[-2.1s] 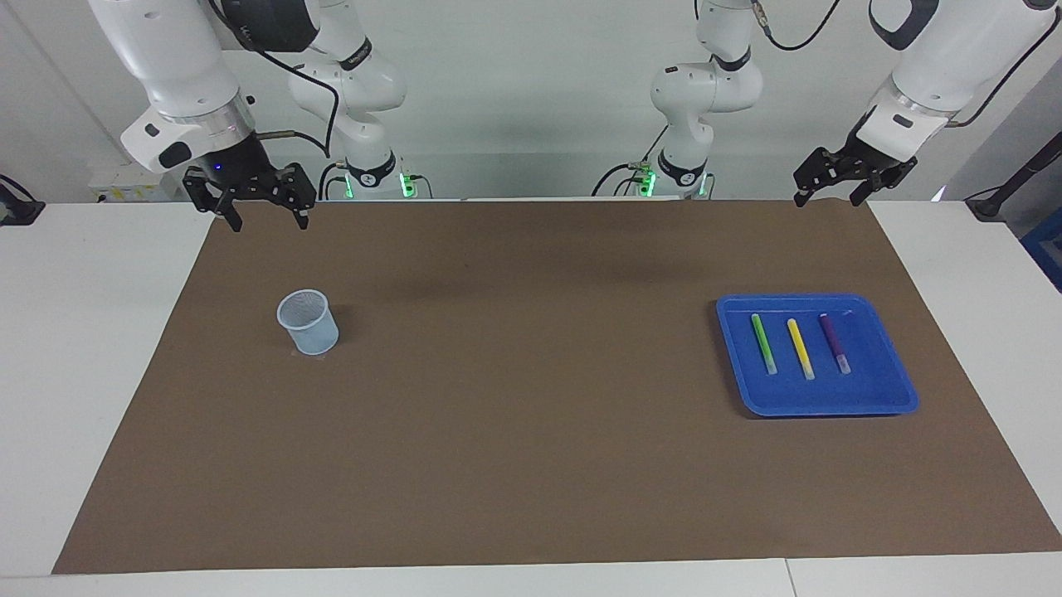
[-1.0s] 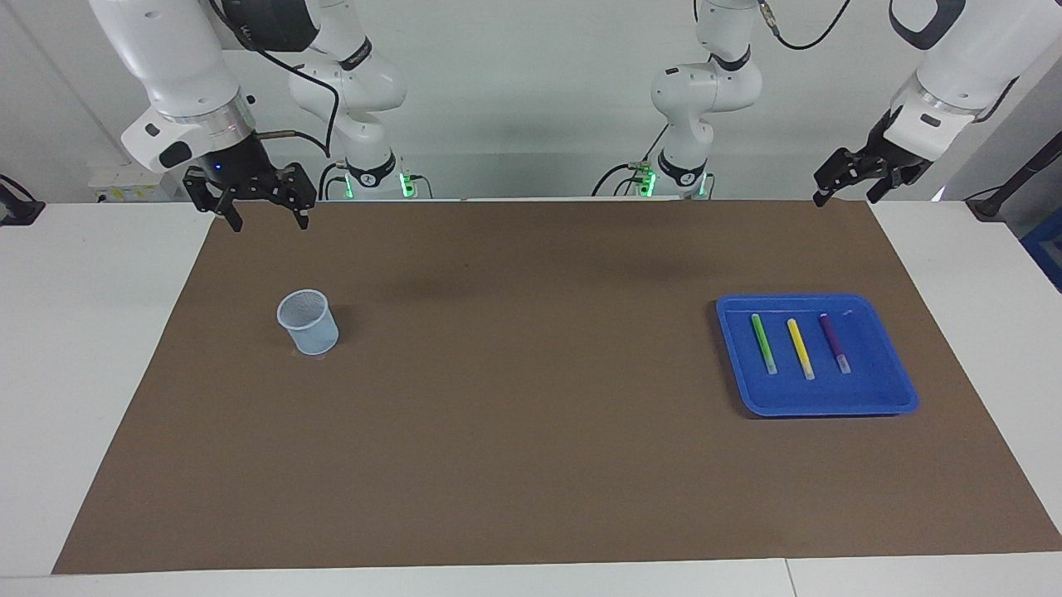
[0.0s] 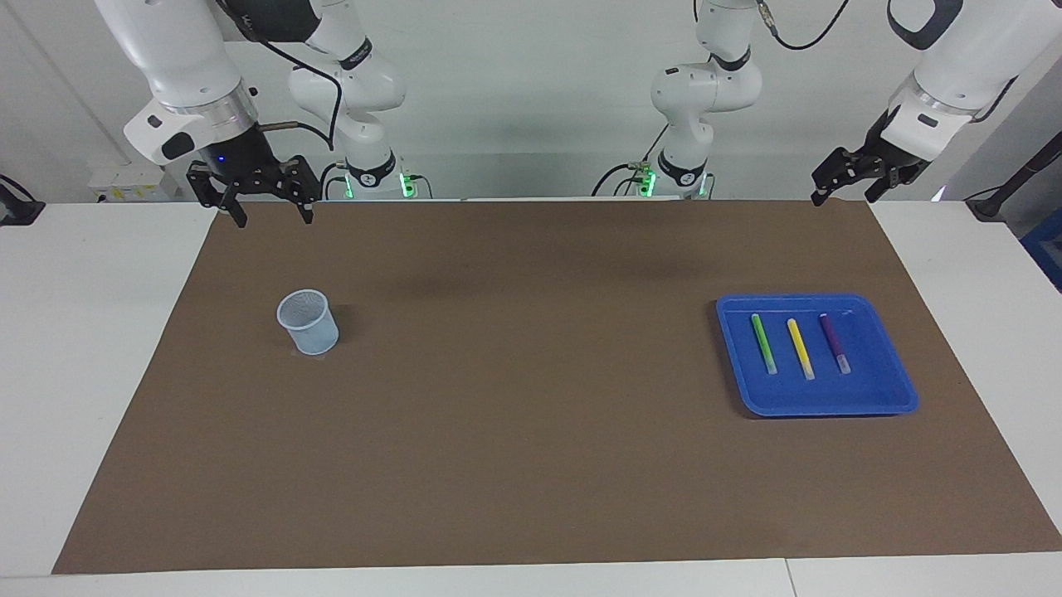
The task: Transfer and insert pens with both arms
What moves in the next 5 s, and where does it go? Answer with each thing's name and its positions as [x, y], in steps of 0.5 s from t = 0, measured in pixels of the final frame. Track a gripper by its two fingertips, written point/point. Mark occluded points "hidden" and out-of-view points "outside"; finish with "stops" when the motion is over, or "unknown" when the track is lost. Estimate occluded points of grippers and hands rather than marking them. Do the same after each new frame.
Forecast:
green pen: [763, 343] [763, 343] [763, 343] [763, 343] [763, 343] [763, 343] [763, 343] [762, 344] [763, 342] [764, 324] [743, 294]
robot's left gripper: [819, 201]/[869, 197] [806, 206]/[854, 203] [787, 234]/[834, 232] [775, 282]/[820, 282] [768, 317]/[812, 317] [759, 347]/[801, 346] [757, 357]/[788, 356] [765, 360]/[773, 360] [763, 361]/[770, 361] [779, 341]/[786, 339] [750, 303]/[754, 299]
robot's right gripper: [245, 223]/[307, 220] [254, 223]/[316, 219] [260, 232]/[320, 226] [279, 245]/[336, 238] [290, 244]/[346, 235] [297, 243]/[352, 234] [297, 244]/[353, 235] [299, 244]/[354, 235] [316, 243]/[369, 232] [328, 242]/[380, 229] [339, 240]/[390, 226]

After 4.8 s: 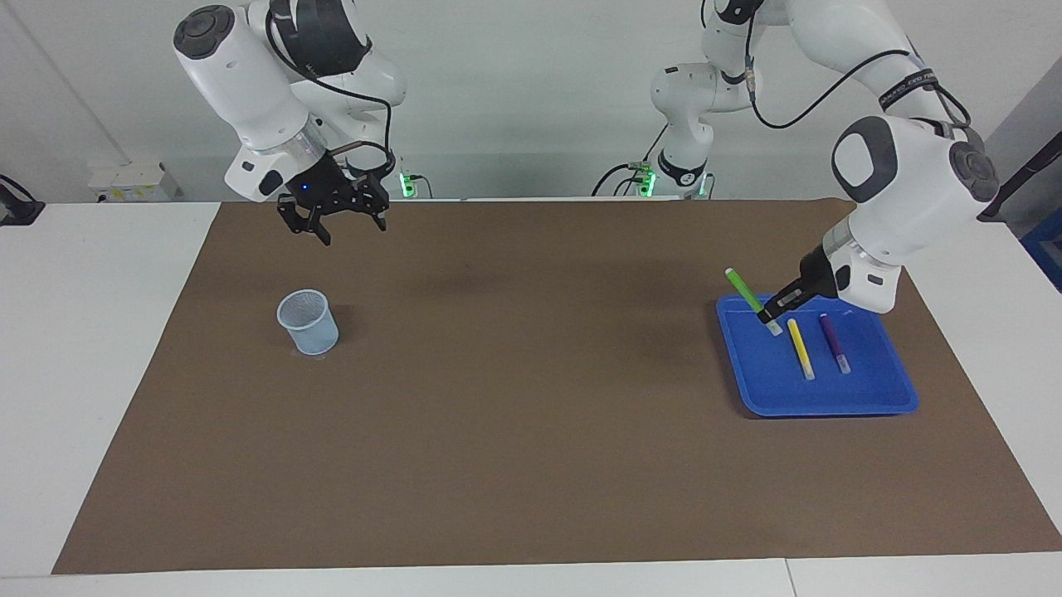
green pen: [753, 302] [723, 277] [692, 257] [663, 243] [634, 226] [623, 221] [619, 219] [618, 219] stops
robot's left gripper: [762, 316]/[767, 313] [732, 289]/[734, 284] [709, 273]/[709, 267] [676, 258]/[676, 250] [647, 239]/[648, 231] [633, 233]/[634, 225] stops
robot's right gripper: [331, 241]/[382, 228] [378, 234]/[425, 218] [461, 214]/[503, 200] [538, 196]/[579, 182] [576, 199]/[622, 182] [583, 216]/[629, 201] [576, 228]/[619, 215] [581, 227]/[620, 215] [582, 226]/[621, 215] [593, 225]/[618, 218] [593, 225]/[618, 217]

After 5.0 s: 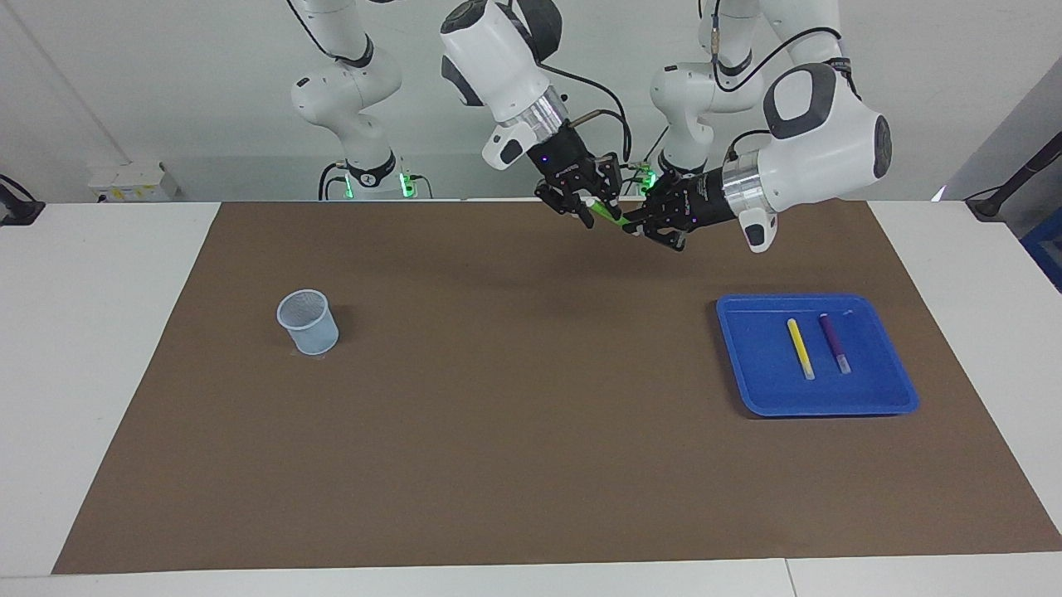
green pen: [611, 216] [609, 220] [591, 226] [503, 254] [377, 264] [325, 288] [303, 303] [296, 309] [307, 327] stops
robot's left gripper: [627, 229]/[627, 221] [626, 226]/[626, 225] [627, 228]/[627, 224] [655, 244]/[656, 227] [717, 262]/[726, 241] [772, 273]/[790, 261] [809, 290]/[832, 282] [815, 312]/[838, 305] [804, 342]/[827, 335] [797, 361]/[820, 357] [803, 361]/[828, 358]
robot's right gripper: [593, 225]/[619, 217] [599, 225]/[610, 222] [583, 232]/[594, 229] [492, 262]/[503, 258] [362, 275]/[373, 270] [305, 292]/[316, 287] [305, 306]/[315, 300] [286, 310]/[296, 305] [286, 313]/[314, 297] [286, 311]/[332, 284] [347, 291]/[393, 263]

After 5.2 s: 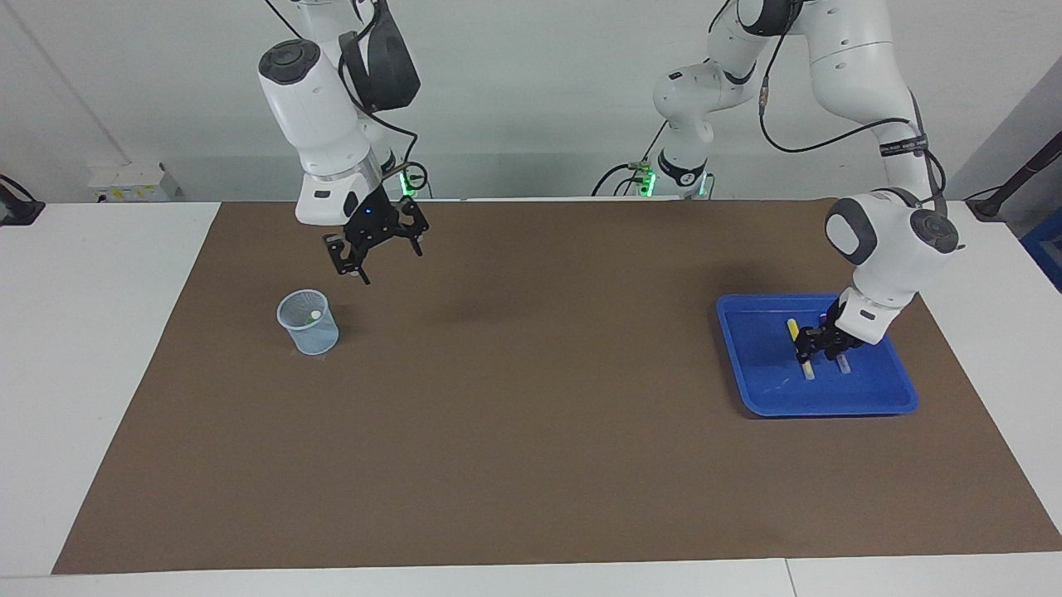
yellow pen: [800, 348] [800, 348] [801, 350] [803, 348] [801, 338] [758, 316] [713, 276] [683, 261] [656, 248] [646, 242] [643, 240]
robot's left gripper: [802, 361]/[829, 358] [795, 364]/[818, 362] [804, 364]/[811, 363] [804, 364]/[811, 363] [809, 356]/[816, 354] [769, 335]/[773, 331] [720, 291]/[721, 284] [692, 274]/[691, 266] [659, 258]/[659, 250] [655, 254]/[655, 245] [651, 252]/[652, 243]
robot's right gripper: [375, 279]/[423, 253] [435, 257]/[482, 239] [483, 239]/[530, 228] [499, 238]/[544, 225] [507, 236]/[551, 225] [509, 235]/[554, 224] [533, 222]/[577, 213] [584, 207]/[627, 191] [616, 219]/[661, 201] [610, 241]/[648, 226] [611, 245]/[645, 231]

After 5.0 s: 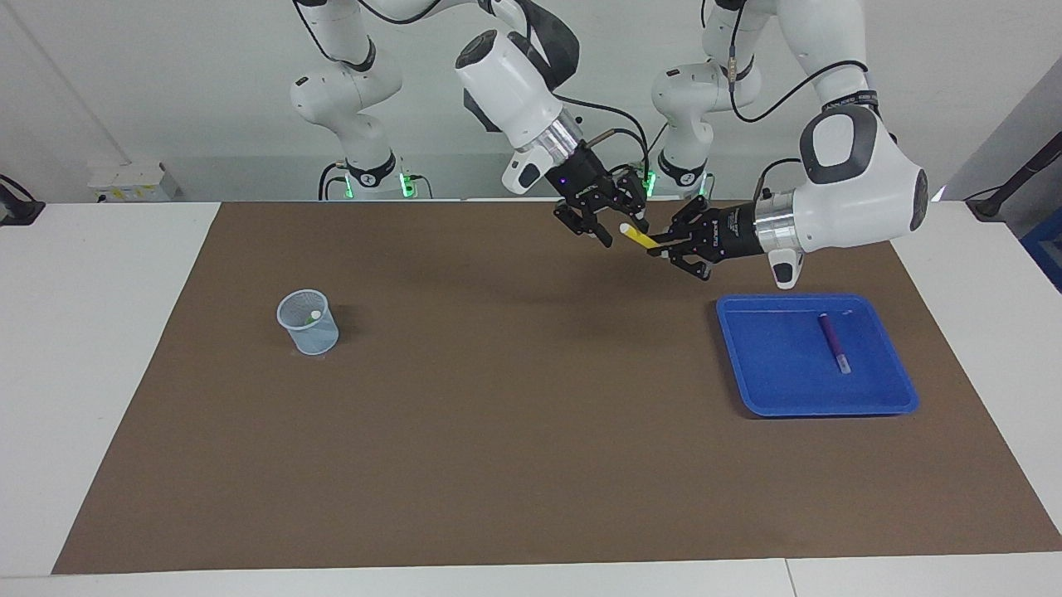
yellow pen: [644, 240] [638, 237] [629, 235] [629, 235] [627, 234] [624, 234] [601, 240] [497, 262] [369, 270] [315, 293] [309, 304]
robot's left gripper: [651, 252]/[652, 243] [645, 249]/[646, 240] [639, 247]/[640, 238] [639, 246]/[639, 237] [639, 246]/[639, 237] [637, 246]/[637, 237] [628, 247]/[629, 234] [642, 263]/[643, 213] [666, 276]/[670, 231] [718, 284]/[734, 251] [784, 291]/[811, 275]
robot's right gripper: [611, 244]/[645, 231] [609, 247]/[642, 234] [617, 250]/[637, 242] [613, 249]/[642, 238] [619, 246]/[639, 238] [627, 242]/[636, 238] [609, 246]/[618, 242] [498, 270]/[507, 266] [370, 278]/[378, 272] [320, 296]/[327, 289] [308, 306]/[315, 300]

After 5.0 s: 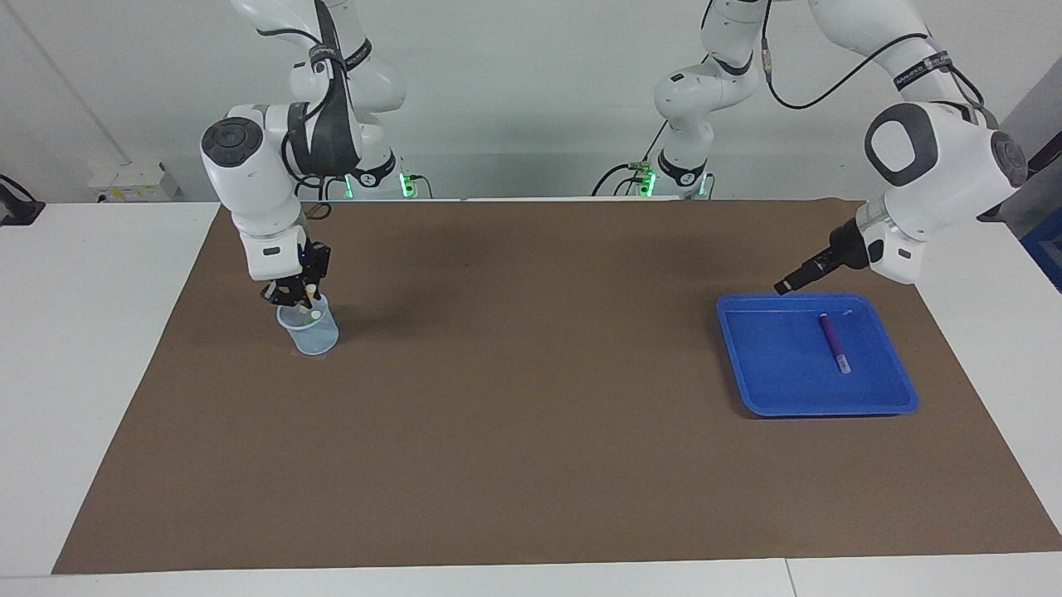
purple pen: [835, 343] [835, 343] [835, 343] [835, 343] [835, 343] [833, 343] [828, 343] [826, 343] [815, 345] [788, 350] [739, 320]
robot's left gripper: [780, 290]/[807, 273] [829, 307]/[865, 297] [837, 340]/[874, 333] [838, 357]/[874, 351] [821, 359]/[857, 355] [819, 359]/[842, 358] [826, 358]/[843, 357] [828, 359]/[836, 358] [826, 360]/[833, 359] [799, 368]/[804, 364] [749, 338]/[750, 331]
robot's right gripper: [308, 306]/[314, 300] [302, 315]/[327, 290] [305, 315]/[338, 282] [320, 315]/[357, 281] [403, 285]/[447, 258] [468, 257]/[512, 240] [516, 243]/[561, 228] [521, 242]/[566, 228] [521, 242]/[566, 229] [526, 242]/[570, 229] [538, 242]/[581, 229]

